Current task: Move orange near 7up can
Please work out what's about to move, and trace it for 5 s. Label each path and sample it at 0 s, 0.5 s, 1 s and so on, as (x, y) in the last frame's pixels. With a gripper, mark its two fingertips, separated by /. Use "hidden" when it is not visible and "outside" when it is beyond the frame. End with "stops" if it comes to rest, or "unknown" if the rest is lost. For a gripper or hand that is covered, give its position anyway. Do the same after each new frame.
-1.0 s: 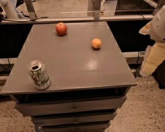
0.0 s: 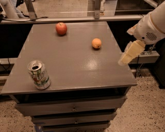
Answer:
orange: (96, 43) (96, 43) (96, 43) (96, 43) (96, 43) (96, 43) (96, 43) (97, 41) (98, 38) (97, 38) (95, 41)
robot gripper: (120, 63)/(128, 31) (107, 57)/(118, 32) (93, 51)/(108, 32) (91, 50)/(106, 32) (89, 48)/(105, 32) (88, 48)/(104, 33) (91, 48)/(104, 35) (94, 44)/(100, 37) (95, 41)/(101, 34) (94, 41)/(99, 34) (92, 44)/(97, 36)

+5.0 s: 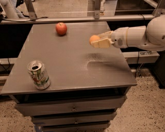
orange: (95, 41) (82, 55) (68, 70) (58, 79) (54, 78) (50, 77) (49, 76) (50, 75) (50, 74) (50, 75) (50, 75)
7up can: (39, 75) (39, 75) (39, 75) (38, 75) (36, 73) (33, 72) stops
robot gripper: (92, 44)/(97, 36) (79, 59)/(83, 50) (66, 75)/(70, 63) (56, 85)/(59, 72) (52, 84)/(55, 71) (48, 83)/(51, 69) (47, 82)/(50, 68) (48, 80)/(50, 67) (48, 79)/(51, 66) (49, 84)/(55, 60) (54, 87)/(60, 53)

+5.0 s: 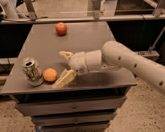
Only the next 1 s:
robot gripper: (54, 87)/(60, 53) (69, 73)/(75, 41) (90, 54)/(96, 23)

